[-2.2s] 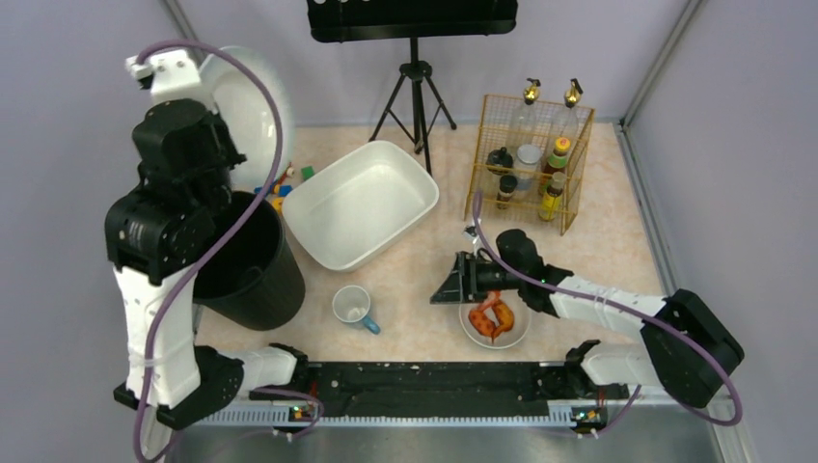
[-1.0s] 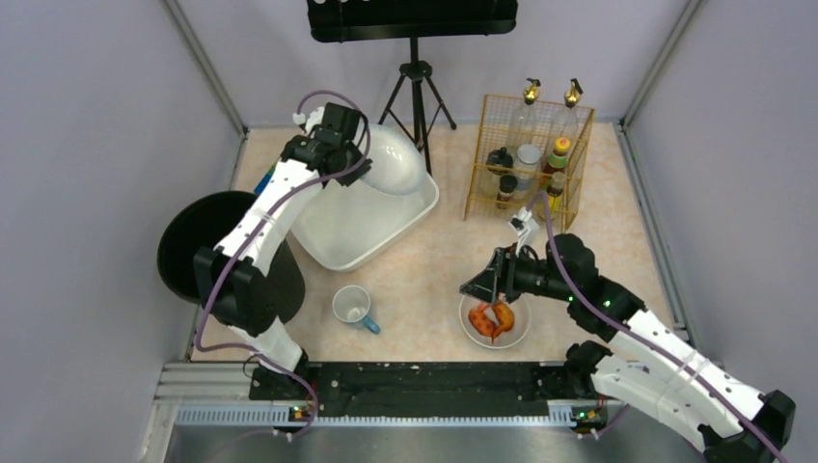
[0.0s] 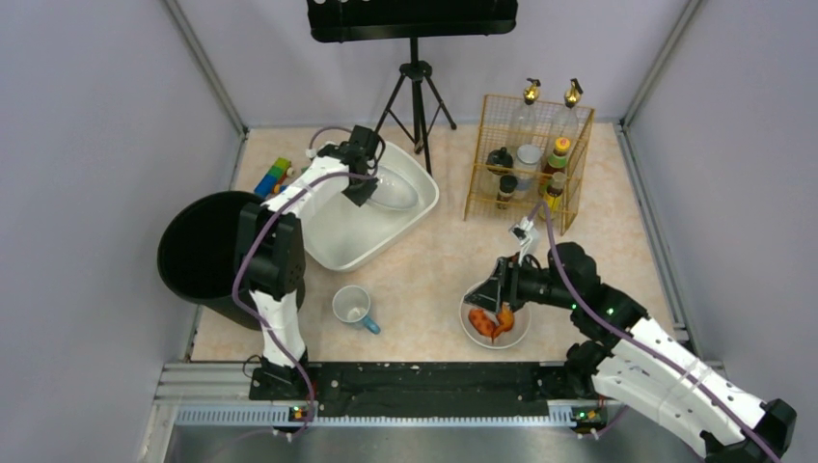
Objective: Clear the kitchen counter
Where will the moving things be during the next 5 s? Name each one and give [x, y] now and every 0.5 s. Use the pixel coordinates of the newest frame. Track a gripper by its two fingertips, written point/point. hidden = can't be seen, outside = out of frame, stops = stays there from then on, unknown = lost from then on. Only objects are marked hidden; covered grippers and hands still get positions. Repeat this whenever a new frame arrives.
pale ceramic bowl: [495, 313] [495, 313] [495, 313] [495, 313] [495, 313] [495, 313] [495, 313] [495, 313] [495, 313] [495, 313] [478, 290]
red toy shrimp: [488, 299] [488, 299] [488, 299] [488, 299] [488, 299] [488, 299] [488, 299] [488, 299] [488, 299] [488, 299] [471, 275]
orange toy chicken wing: [504, 317] [504, 317] [504, 317] [504, 317] [504, 317] [504, 317] [504, 317] [504, 317] [504, 317] [504, 317] [488, 293]
reddish toy drumstick: [482, 324] [482, 324] [482, 324] [482, 324] [482, 324] [482, 324] [482, 324] [482, 324] [482, 324] [482, 324] [466, 301]
robot's left gripper: [362, 200]/[366, 196] [366, 200]/[369, 195] [370, 208]/[375, 200] [373, 219]/[382, 206] [361, 237]/[384, 215] [349, 230]/[378, 210] [396, 251]/[433, 247] [430, 285]/[468, 291] [445, 303]/[477, 309] [454, 313]/[471, 316] [463, 313]/[467, 314]
robot's right gripper: [465, 297]/[478, 292] [466, 300]/[479, 294] [466, 301]/[478, 296] [464, 301]/[477, 297] [463, 301]/[476, 296] [478, 272]/[498, 268] [508, 271]/[532, 272] [516, 272]/[539, 276] [515, 275]/[538, 278] [513, 279]/[536, 282] [511, 281]/[533, 284]

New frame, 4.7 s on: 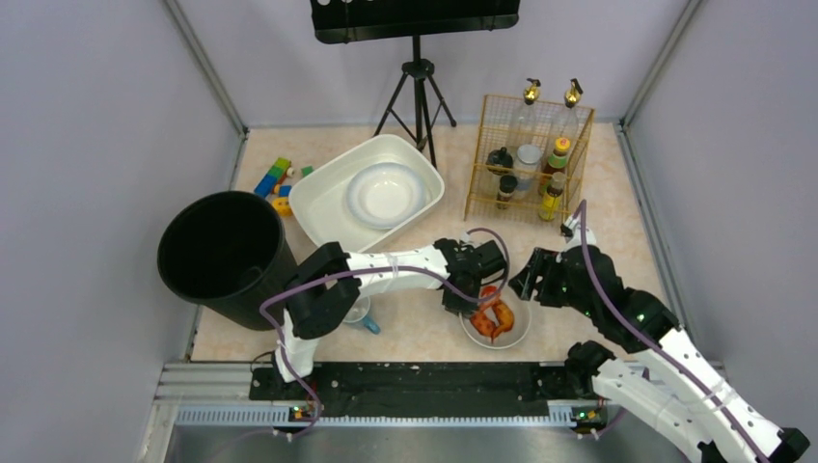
pale ceramic bowl: [495, 313] [463, 270] [432, 226] [366, 167] [270, 160] [217, 191] hidden hidden [186, 205] stops
red toy shrimp: [488, 299] [455, 253] [422, 207] [352, 146] [253, 147] [195, 182] hidden hidden hidden hidden hidden
orange toy chicken wing: [504, 317] [474, 272] [444, 228] [382, 168] [289, 164] [233, 196] hidden hidden hidden hidden hidden
reddish toy drumstick: [482, 324] [451, 282] [420, 240] [359, 184] [266, 182] [213, 214] hidden hidden hidden hidden hidden
robot's left gripper: [461, 314]/[465, 315] [454, 305]/[457, 306] [408, 257]/[412, 257] [327, 176]/[331, 175] [237, 185]/[241, 182] [182, 226]/[186, 222] [154, 256]/[158, 253] [140, 256]/[145, 254] [157, 216]/[161, 215] [156, 223]/[160, 222] [154, 215]/[159, 214]
robot's right gripper: [512, 281]/[534, 284] [511, 280]/[534, 283] [509, 276]/[531, 279] [494, 276]/[514, 277] [482, 279]/[502, 278] [472, 284]/[490, 281] [467, 286]/[484, 283] [467, 299]/[482, 295] stops

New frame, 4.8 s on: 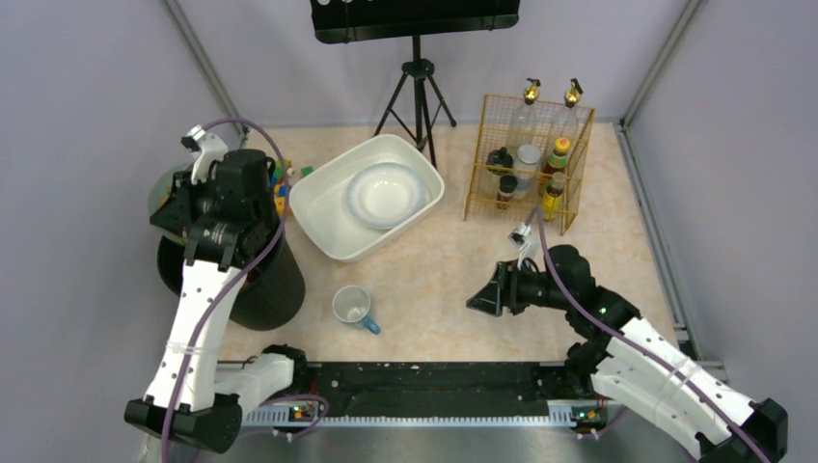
pale ceramic bowl: [183, 203] [182, 206] [182, 208] [196, 202] [182, 189] [199, 143] [208, 146] [321, 145] [393, 137] [394, 144] [400, 162]
robot's left gripper: [153, 219]/[157, 218] [152, 233]/[156, 232] [150, 220]/[154, 220] [174, 217]/[178, 217] [157, 214]/[161, 213] [117, 163]/[123, 161] [175, 142]/[182, 141] [203, 125]/[210, 125] [357, 137]/[361, 137] [370, 159]/[373, 158] [374, 185]/[376, 183]

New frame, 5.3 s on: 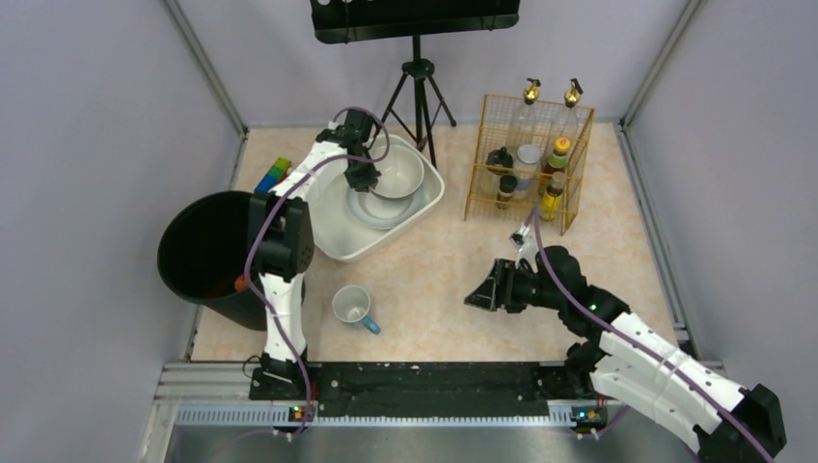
pale ceramic bowl: [395, 170] [392, 175] [389, 185] stops
blue mug: [354, 307] [354, 307] [354, 307] [354, 307] [354, 307] [354, 307] [354, 307] [357, 306] [365, 295] [369, 247] [349, 197]
robot's left gripper: [369, 190]/[372, 188] [366, 195]/[369, 193] [364, 203]/[367, 201] [364, 207]/[375, 201] [342, 196]/[366, 187] [328, 266]/[356, 264] [328, 302]/[352, 301] [334, 304]/[347, 303] [342, 307]/[343, 306] [351, 247]/[353, 246] [323, 199]/[325, 198]

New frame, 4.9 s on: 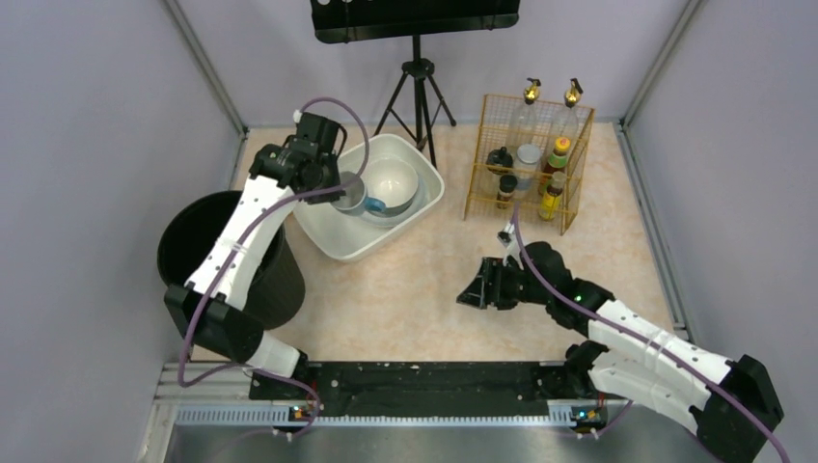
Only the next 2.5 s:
blue mug: [350, 194] [344, 207] [339, 219] stops
robot's left gripper: [331, 199]/[332, 199] [316, 206]/[317, 205] [320, 223]/[321, 222] [316, 227]/[329, 224] [303, 220]/[338, 210] [312, 207]/[348, 197]
robot's right gripper: [458, 298]/[474, 298] [458, 299]/[474, 298] [459, 298]/[474, 297] [459, 297]/[475, 297] [458, 296]/[474, 296] [447, 261]/[475, 260]

